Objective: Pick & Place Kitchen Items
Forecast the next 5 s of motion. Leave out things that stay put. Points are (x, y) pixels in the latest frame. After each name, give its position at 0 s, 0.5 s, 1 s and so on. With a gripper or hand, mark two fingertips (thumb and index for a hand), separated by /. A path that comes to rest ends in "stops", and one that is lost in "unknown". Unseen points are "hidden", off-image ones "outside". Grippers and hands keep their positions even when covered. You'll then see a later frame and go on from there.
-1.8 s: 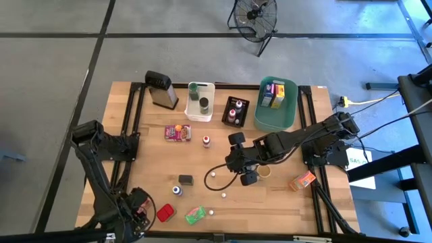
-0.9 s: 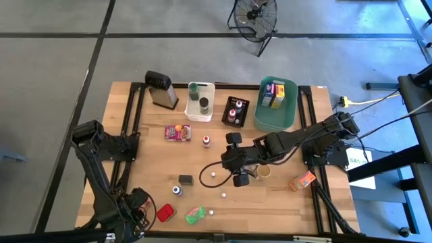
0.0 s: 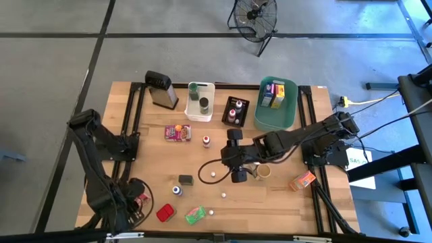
red and pink carton: (140, 200) (143, 175) (165, 156) (196, 152) (196, 151) (196, 149) (196, 148) (196, 148) (197, 148) (199, 149) (211, 145)
robot's left gripper: (129, 200)/(133, 205) (133, 172)/(136, 179) (155, 154)/(156, 161) (185, 147)/(184, 155) (191, 144)/(190, 151) (193, 143)/(192, 150) (193, 143)/(192, 150) (193, 143)/(192, 150) (193, 145)/(191, 153) (196, 141)/(194, 153) (195, 144)/(193, 156)
robot's right gripper: (222, 162)/(221, 151) (213, 164)/(212, 149) (204, 164)/(203, 148) (199, 156)/(200, 140) (198, 158)/(198, 141) (196, 154)/(197, 136) (196, 156)/(195, 139) (196, 153)/(195, 143) (196, 154)/(196, 146) (199, 155)/(198, 147) (214, 151)/(215, 144)

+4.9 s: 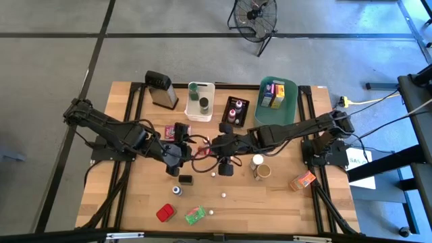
red and pink carton: (205, 150) (237, 124) (265, 104) (277, 104) (289, 103) (288, 96) (288, 92) (288, 94) (286, 100) (284, 107) (284, 107)
robot's left gripper: (196, 143)/(193, 156) (192, 144)/(190, 156) (188, 143)/(186, 155) (185, 141)/(183, 153) stops
robot's right gripper: (210, 155)/(210, 147) (244, 124)/(249, 118) (266, 105)/(272, 100) (283, 105)/(289, 101) (289, 106)/(295, 103) (283, 95)/(290, 92) (287, 92)/(293, 91) (287, 91)/(293, 90) (287, 90)/(294, 90) (284, 89)/(294, 89) (280, 86)/(289, 84)

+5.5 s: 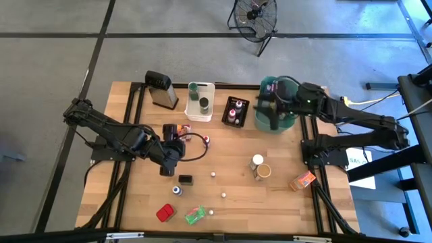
robot's left gripper: (183, 144)/(182, 157) (183, 147)/(182, 159) (193, 143)/(192, 155) (196, 141)/(195, 157) (188, 153)/(186, 169) (189, 163)/(186, 178) (189, 168)/(186, 182) (190, 170)/(187, 184) (191, 170)/(188, 184) (190, 173)/(187, 186) (189, 176)/(187, 183)
robot's right gripper: (252, 109)/(254, 100) (260, 159)/(255, 146) (265, 165)/(262, 153) (263, 167)/(261, 155) (257, 171)/(254, 159) (251, 170)/(250, 158) (251, 170)/(250, 158) (251, 170)/(250, 158) (249, 168)/(248, 156) stops

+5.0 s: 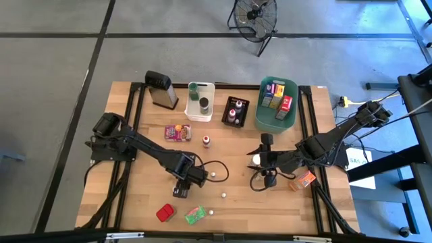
small black tin: hidden hidden hidden hidden hidden hidden (192, 91) (193, 92) (194, 94) (194, 98) (194, 101)
robot's left gripper: (189, 176)/(187, 183) (190, 174)/(188, 180) (187, 155)/(185, 162) (190, 120)/(189, 127) (190, 99)/(189, 105) (195, 89)/(195, 95) (195, 86)/(195, 91) (195, 90)/(195, 95) (196, 91)/(196, 96) (197, 96)/(197, 100) (198, 99)/(198, 103)

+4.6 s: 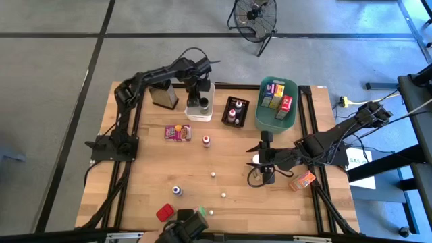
human hand: (161, 239)/(160, 232) (164, 237)/(163, 229) (167, 226)/(165, 214) (166, 225)/(160, 215) outside outside outside outside outside outside outside
robot's left gripper: (197, 97)/(197, 101) (198, 99)/(198, 103) (197, 99)/(197, 104) (196, 98)/(197, 105) (197, 96)/(197, 104) (201, 89)/(202, 98) (187, 95)/(189, 104) (194, 124)/(193, 134) (198, 133)/(198, 143) (196, 135)/(197, 145) (203, 138)/(203, 147)
robot's right gripper: (247, 163)/(247, 152) (245, 164)/(245, 153) (245, 164)/(245, 153) (245, 164)/(245, 153) (245, 164)/(245, 153) (245, 164)/(244, 153) (233, 152)/(234, 141) (230, 151)/(230, 140) stops

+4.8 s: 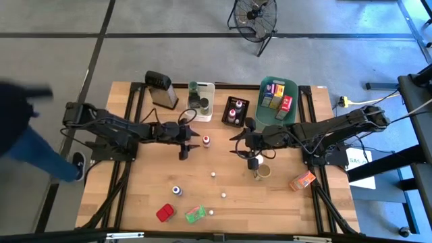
robot's left gripper: (200, 137)/(201, 146) (205, 139)/(205, 148) (211, 140)/(211, 149) (210, 142)/(210, 151) (210, 142)/(210, 150) (210, 143)/(210, 149) (213, 142)/(213, 147) stops
robot's right gripper: (230, 152)/(230, 140) (230, 152)/(230, 141) (230, 152)/(230, 141) (231, 152)/(231, 141) (231, 152)/(231, 141) (233, 153)/(232, 142) (223, 149)/(224, 138) (215, 151)/(216, 141) (212, 149)/(212, 138) (210, 146)/(210, 136) (209, 145)/(210, 135)

